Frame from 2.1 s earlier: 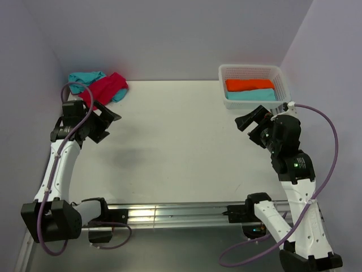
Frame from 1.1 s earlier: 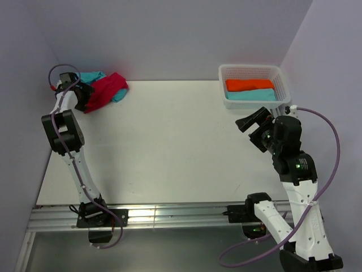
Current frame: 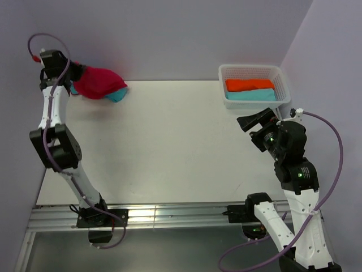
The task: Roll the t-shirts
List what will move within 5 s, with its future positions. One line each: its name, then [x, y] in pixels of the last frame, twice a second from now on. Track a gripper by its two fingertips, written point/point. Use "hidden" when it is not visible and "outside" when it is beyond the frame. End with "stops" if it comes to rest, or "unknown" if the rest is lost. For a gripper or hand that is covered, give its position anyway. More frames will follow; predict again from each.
red t-shirt: [99, 83] [125, 98] [162, 118] [186, 126] [185, 134] stops
crumpled teal t-shirt: [96, 87] [94, 102] [92, 114] [90, 112] [90, 112] [90, 112] [87, 109] [77, 107] stops
robot's left gripper: [86, 67]/[86, 67] [104, 53]/[104, 53] [170, 43]/[170, 43] [172, 70]/[178, 60] [133, 135]/[147, 123] [126, 146]/[137, 138] [103, 115]/[110, 107] [98, 76]/[111, 63] [111, 136]/[125, 124] [105, 142]/[121, 130] [104, 142]/[120, 131]
robot's right gripper: [238, 118]/[250, 131] [232, 112]/[245, 123] [228, 117]/[241, 127] [231, 114]/[244, 125] [228, 116]/[241, 127] [227, 117]/[240, 128] [226, 118]/[237, 129] [220, 120]/[232, 132] [188, 143]/[196, 146] [171, 143]/[177, 146] [168, 142]/[174, 145]

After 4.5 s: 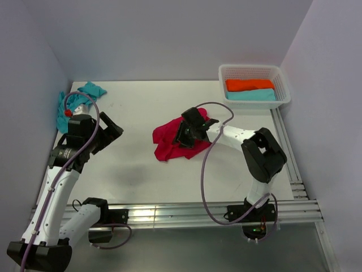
red t-shirt: [185, 134] [185, 134] [185, 134] [185, 134] [185, 134] [187, 131] [189, 125] [196, 120] [202, 116] [203, 117] [204, 121]
robot's left gripper: [105, 141]/[121, 130] [104, 142]/[120, 131] [105, 142]/[121, 130] [104, 141]/[121, 129] [105, 141]/[121, 129] [113, 139]/[129, 128] [156, 123]/[172, 119] [181, 136]/[199, 136] [185, 156]/[202, 159] [181, 154]/[197, 157] [189, 151]/[189, 151]
robot's right gripper: [172, 144]/[178, 146] [168, 142]/[174, 145] [170, 145]/[175, 147] [167, 143]/[172, 145] [170, 146]/[172, 147] [169, 138]/[169, 138] [190, 79]/[190, 79] [211, 59]/[211, 59] [230, 57]/[230, 57] [231, 69]/[231, 69] [235, 71]/[235, 71]

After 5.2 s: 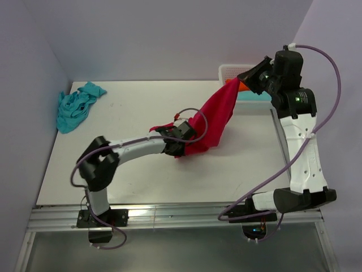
red t-shirt: [205, 124] [189, 146] [180, 158] [177, 156] stops
robot's left gripper: [178, 153]/[178, 153] [129, 115]/[129, 115] [127, 133]/[127, 133] [123, 111]/[139, 103] [133, 119]/[149, 114] [142, 123]/[158, 119] [168, 130]/[184, 130] [189, 141]/[204, 144] [188, 143]/[203, 145] [183, 141]/[198, 142] [166, 138]/[181, 137]
robot's right gripper: [239, 75]/[239, 75] [263, 82]/[263, 82] [243, 130]/[243, 130] [244, 123]/[244, 123] [238, 139]/[238, 139] [239, 138]/[242, 143] [239, 144]/[239, 144] [243, 154]/[246, 160] [240, 159]/[243, 166] [241, 154]/[243, 160] [245, 154]/[245, 154]

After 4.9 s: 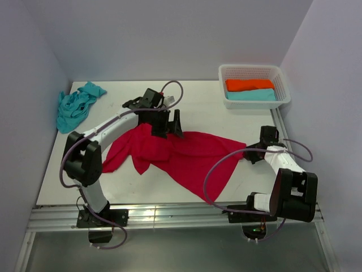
red t-shirt: [176, 155] [176, 155] [176, 155] [176, 155] [176, 155] [177, 153] [173, 121] [145, 111] [162, 161] [169, 162] [161, 141]
robot's left gripper: [168, 138]/[183, 137] [138, 156]/[154, 152] [132, 172]/[144, 167] [135, 176]/[145, 172] [139, 173]/[144, 171] [144, 169]/[144, 169] [112, 66]/[112, 66] [37, 84]/[37, 84] [8, 73]/[8, 73] [104, 95]/[104, 95] [107, 80]/[108, 80]
robot's right gripper: [244, 155]/[244, 155] [248, 143]/[248, 143] [248, 140]/[248, 140] [246, 140]/[246, 140] [246, 138]/[246, 138] [247, 137]/[247, 137] [252, 66]/[252, 66] [267, 65]/[267, 65] [278, 90]/[278, 90] [229, 115]/[229, 115] [197, 68]/[202, 77]

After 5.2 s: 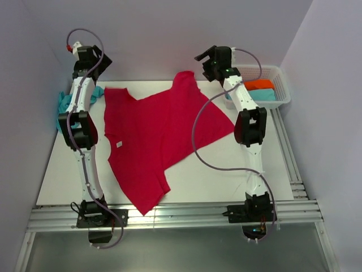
robot's left gripper: [98, 72]/[109, 61] [94, 95]/[108, 82] [110, 130]/[124, 118] [111, 140]/[126, 127] [116, 149]/[131, 136] [116, 154]/[132, 142] [122, 162]/[138, 150] [131, 180]/[149, 170] [134, 207]/[151, 201] [142, 205]/[153, 200] [143, 211]/[154, 207]
robot's right gripper: [196, 59]/[204, 73] [218, 84]/[226, 92] [237, 124]/[240, 127] [236, 125]/[239, 128] [236, 123]/[239, 126] [236, 123]/[239, 128] [237, 127]/[237, 127] [244, 132]/[244, 132] stops

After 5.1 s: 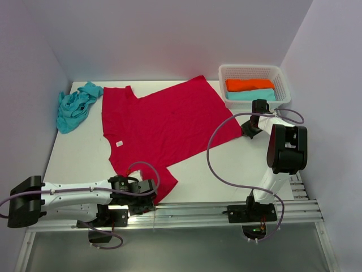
red t-shirt: [162, 131] [163, 131] [163, 131] [164, 132] [166, 135] [168, 137] [170, 140] [171, 139] [171, 136] [170, 133] [169, 130]
robot's left gripper: [142, 212]/[152, 209] [148, 212]/[148, 212] [144, 209]/[144, 209] [148, 198]/[148, 198] [146, 182]/[146, 182] [135, 185]/[135, 185] [146, 179]/[146, 179] [136, 164]/[136, 164] [119, 151]/[119, 151] [114, 143]/[114, 143] [110, 138]/[110, 138]
robot's right gripper: [244, 134]/[244, 134] [244, 134]/[244, 134] [245, 137]/[245, 137] [247, 143]/[247, 143] [249, 149]/[249, 149] [252, 160]/[252, 160] [253, 163]/[253, 163] [252, 164]/[252, 164] [254, 159]/[254, 159] [256, 153]/[256, 153] [250, 145]/[250, 145]

